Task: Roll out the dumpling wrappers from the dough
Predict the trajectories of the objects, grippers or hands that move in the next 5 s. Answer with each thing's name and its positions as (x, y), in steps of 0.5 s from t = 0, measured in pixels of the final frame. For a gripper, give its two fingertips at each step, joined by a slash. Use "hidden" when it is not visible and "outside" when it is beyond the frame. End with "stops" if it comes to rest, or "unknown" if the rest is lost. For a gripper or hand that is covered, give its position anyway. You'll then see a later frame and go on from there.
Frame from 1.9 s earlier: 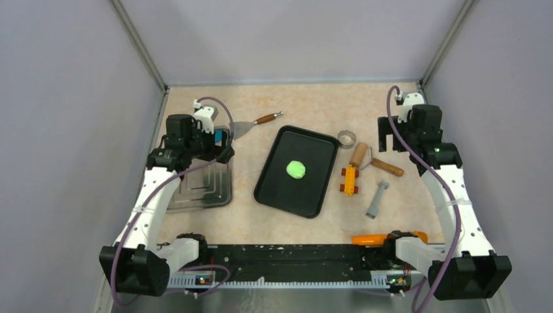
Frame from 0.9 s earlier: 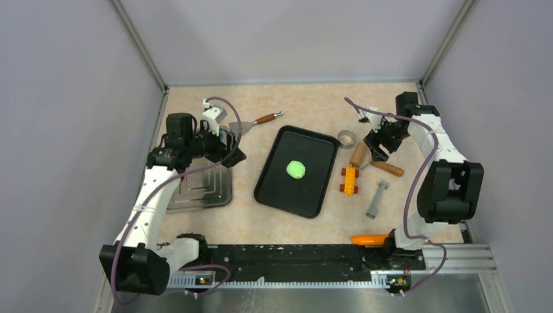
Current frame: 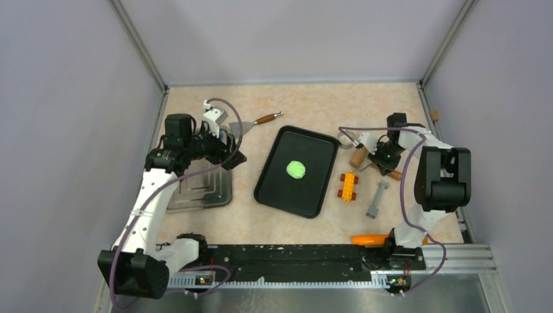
wooden dough roller: (374, 164) (370, 137) (324, 130) (314, 125) (310, 121) (304, 119) (295, 119) (293, 120) (292, 121) (298, 140) (302, 152)
robot's left gripper: (229, 148)/(246, 158) (240, 147)/(257, 154) (272, 134)/(284, 135) (286, 128)/(292, 126) (293, 122)/(297, 120) (296, 117)/(296, 117) (283, 121)/(283, 121) (281, 123)/(281, 123) (279, 123)/(279, 123) (260, 136)/(267, 137) (292, 137)/(291, 160)
robot's right gripper: (385, 172)/(386, 169) (381, 142)/(384, 138) (334, 138)/(336, 133) (321, 139)/(324, 135) (314, 134)/(318, 130) (313, 132)/(316, 129) (311, 138)/(323, 135) (303, 137)/(306, 141) (301, 141)/(302, 142) (308, 157)/(310, 158) (314, 168)/(316, 169)

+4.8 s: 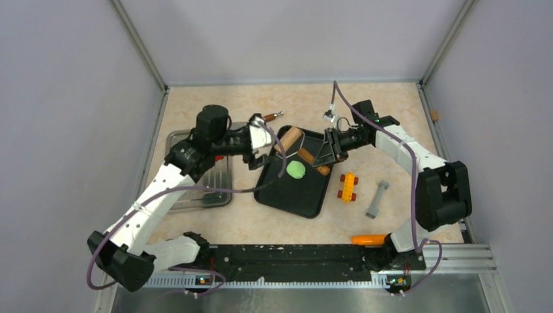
wooden dough roller: (302, 150) (304, 154) (305, 158) (304, 162) (304, 165) (306, 165) (309, 165) (311, 164) (309, 163) (303, 165) (302, 165)
robot's left gripper: (273, 133)/(278, 157) (305, 155)/(300, 175) (307, 161)/(304, 168) (307, 160)/(307, 166) (311, 161)/(312, 167) (313, 159)/(314, 166) (315, 163)/(317, 169) (315, 159)/(317, 164) (313, 157)/(315, 163) (303, 158)/(306, 164) (291, 155)/(298, 170)
robot's right gripper: (313, 166)/(315, 166) (315, 170)/(317, 170) (316, 172)/(318, 172) (318, 152)/(329, 152) (318, 154)/(327, 155) (319, 157)/(323, 157) (320, 160)/(324, 160) (319, 155)/(323, 155) (318, 155)/(322, 154) (309, 157)/(312, 156) (312, 160)/(316, 159)

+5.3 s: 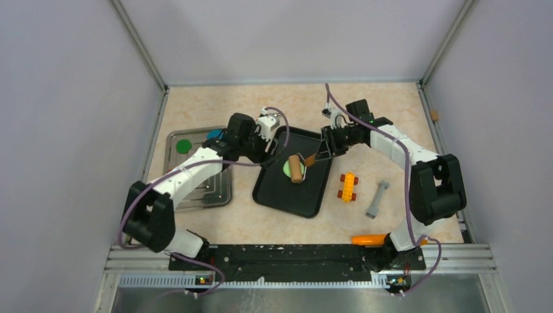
wooden dough roller: (306, 164) (306, 164) (315, 162) (324, 159) (329, 158) (317, 163) (307, 168) (304, 170) (291, 177) (299, 174) (293, 159)
black tray: (295, 171) (295, 171) (295, 172) (295, 172) (295, 173) (297, 178) (299, 183) stops
green dough: (294, 169) (294, 169) (294, 169) (295, 169) (296, 170) (298, 175) (300, 180) stops
robot's left gripper: (264, 151)/(276, 161) (259, 171)/(268, 172) (264, 172)/(264, 172) (264, 172)/(264, 172) (265, 172)/(265, 172) (269, 176)/(269, 176) stops
robot's right gripper: (316, 159)/(320, 157) (315, 159)/(319, 158) (316, 158)/(320, 157) (328, 162)/(333, 161) (336, 151)/(340, 150) (326, 150)/(329, 148) (321, 161)/(324, 159) (315, 163)/(318, 161) (302, 176)/(304, 173) (309, 167)/(310, 163) (300, 152)/(299, 145)

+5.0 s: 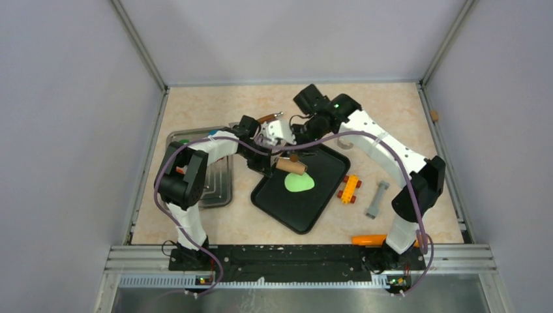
wooden dough roller: (293, 158) (303, 169) (303, 166) (302, 163) (303, 163) (308, 165) (317, 162) (311, 163) (304, 165) (297, 169) (307, 172)
robot's right gripper: (299, 155)/(297, 148) (305, 169)/(301, 163) (304, 171)/(301, 164) (302, 168)/(299, 162) (303, 162)/(300, 155) (310, 158)/(308, 152) (325, 157)/(328, 153) (319, 157)/(324, 157) (313, 160)/(317, 159) (304, 168)/(307, 168) (322, 167)/(325, 165)

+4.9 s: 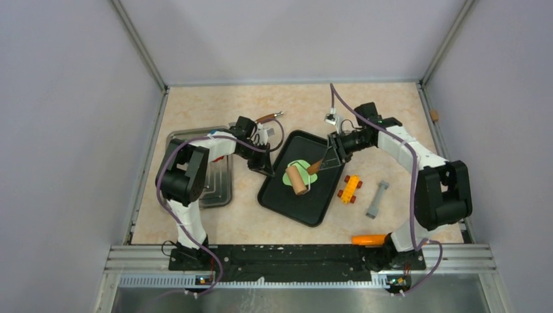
wooden dough roller: (307, 173) (310, 170) (300, 173) (304, 173) (321, 169) (300, 169) (294, 172) (305, 166) (313, 162) (314, 164) (321, 163)
robot's right gripper: (320, 168)/(322, 166) (323, 167)/(326, 166) (311, 170)/(314, 170) (323, 168)/(327, 168) (336, 168)/(341, 169) (313, 165)/(318, 163) (302, 170)/(305, 166) (314, 165)/(317, 161) (316, 149)/(320, 148) (323, 156)/(327, 155) (332, 157)/(336, 156)

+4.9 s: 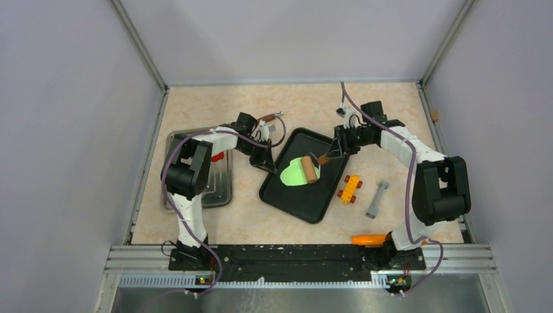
wooden dough roller: (319, 163) (328, 162) (343, 153) (317, 161) (307, 166) (308, 168) (306, 164) (307, 154) (314, 160) (315, 167) (313, 167)
robot's right gripper: (330, 157)/(334, 156) (339, 156)/(344, 156) (350, 152)/(355, 152) (318, 134)/(321, 129) (314, 164)/(312, 157) (309, 169)/(306, 163) (302, 162)/(299, 156) (307, 147)/(306, 140) (316, 152)/(314, 145) (316, 165)/(314, 158) (315, 170)/(313, 163)

